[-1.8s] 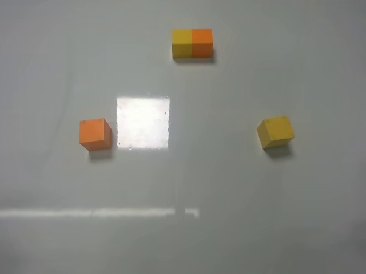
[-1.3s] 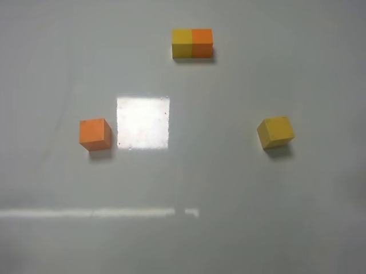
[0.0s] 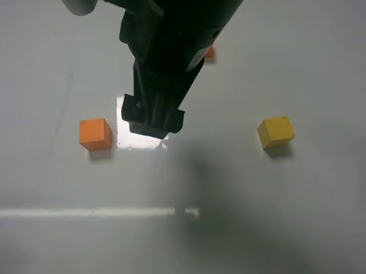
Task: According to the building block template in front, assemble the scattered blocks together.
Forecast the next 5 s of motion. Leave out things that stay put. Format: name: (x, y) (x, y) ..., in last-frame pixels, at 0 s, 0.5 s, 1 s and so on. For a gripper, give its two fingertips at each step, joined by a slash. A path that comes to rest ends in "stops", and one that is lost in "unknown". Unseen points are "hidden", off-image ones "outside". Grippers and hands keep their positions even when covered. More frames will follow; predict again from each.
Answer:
orange cube: (95, 135) (95, 135) (95, 135) hidden hidden hidden hidden (267, 80) (314, 91) (319, 105) (311, 115)
black robot gripper: (146, 127)/(153, 77) (117, 146)/(125, 97) (96, 160)/(103, 113) (98, 161)/(105, 118) (95, 152)/(101, 127) (101, 143)/(106, 117) (174, 120)/(178, 92) (256, 100)/(260, 71) (300, 109)/(304, 81) (308, 122)/(311, 95) (303, 131)/(303, 106)

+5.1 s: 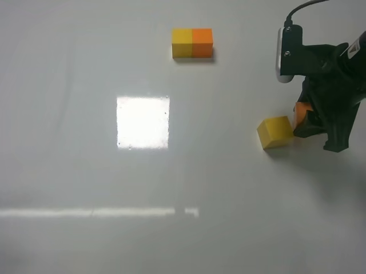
orange cube: (308, 119) (304, 130) (289, 134) (286, 135) (284, 138) hidden hidden hidden hidden hidden hidden
yellow cube: (276, 132) (276, 132) (262, 134) (260, 135) (259, 136) (255, 135) (237, 129) (219, 123) (203, 119) (198, 127) (193, 134)
black robot gripper: (300, 134)/(300, 110) (296, 146)/(295, 121) (278, 150)/(278, 124) (275, 153)/(277, 124) (267, 162)/(273, 121) (257, 156)/(266, 118) (242, 149)/(249, 115) (227, 142)/(232, 112) (214, 137)/(217, 111) (208, 144)/(211, 118) (203, 150)/(206, 124)

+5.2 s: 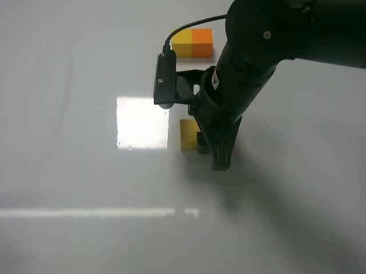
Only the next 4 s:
black robot gripper: (203, 151)/(206, 124) (211, 147)/(214, 105) (265, 116)/(283, 75) outside outside outside outside outside outside

